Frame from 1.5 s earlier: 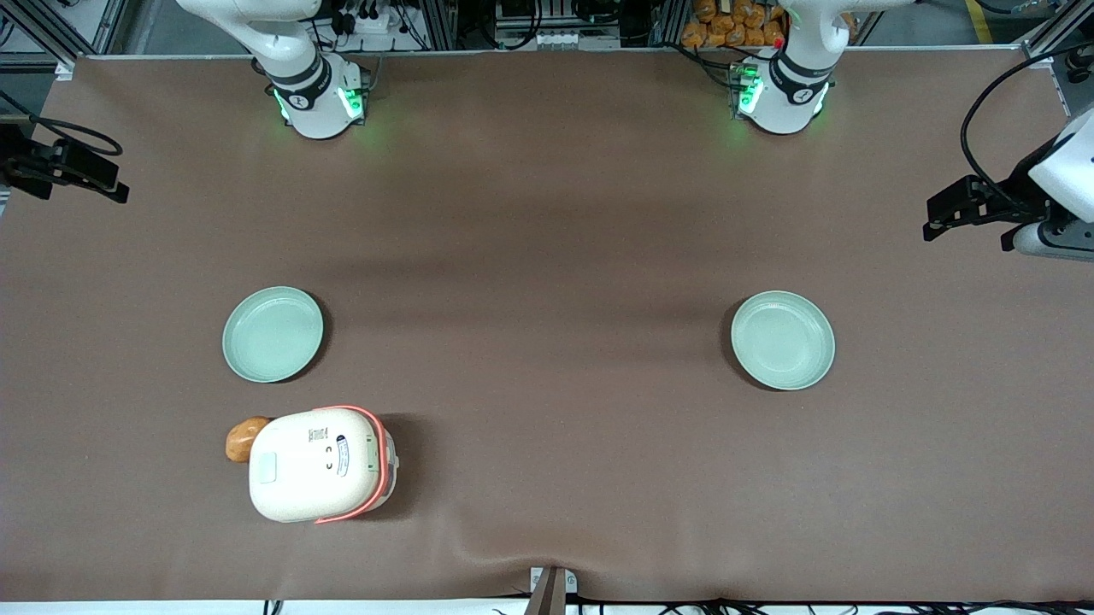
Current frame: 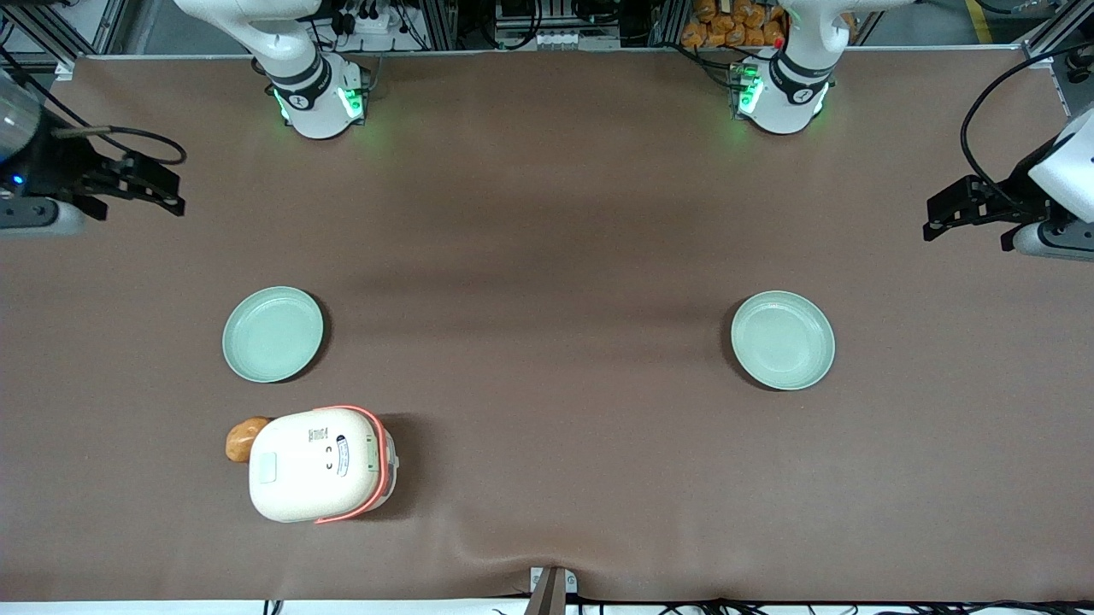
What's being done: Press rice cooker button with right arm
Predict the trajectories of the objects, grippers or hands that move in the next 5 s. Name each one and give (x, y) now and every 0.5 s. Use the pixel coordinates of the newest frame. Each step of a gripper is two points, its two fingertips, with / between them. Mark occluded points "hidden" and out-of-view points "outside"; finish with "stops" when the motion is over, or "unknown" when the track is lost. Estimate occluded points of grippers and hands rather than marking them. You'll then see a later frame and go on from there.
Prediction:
gripper: (114, 217)/(184, 212) (182, 342)/(248, 332) (240, 412)/(277, 406) (273, 440)/(274, 440) (263, 457)/(263, 457) (260, 470)/(261, 470) (258, 478)/(259, 478) (264, 479)/(265, 479) (266, 478)/(267, 478) (267, 479)/(267, 479) (252, 466)/(254, 466)

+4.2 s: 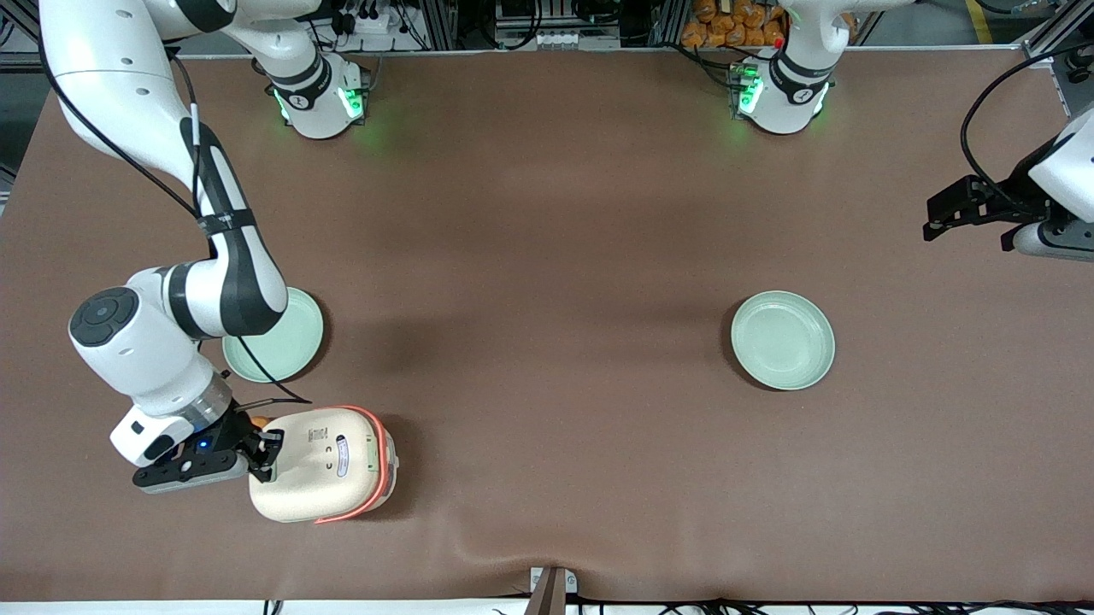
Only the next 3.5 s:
gripper: (267, 478)/(268, 478) (262, 481)/(262, 481) (236, 438)/(249, 435) (192, 395)/(253, 381) (141, 239)/(211, 234) (59, 190)/(131, 192) (41, 200)/(113, 204) (40, 200)/(112, 204)

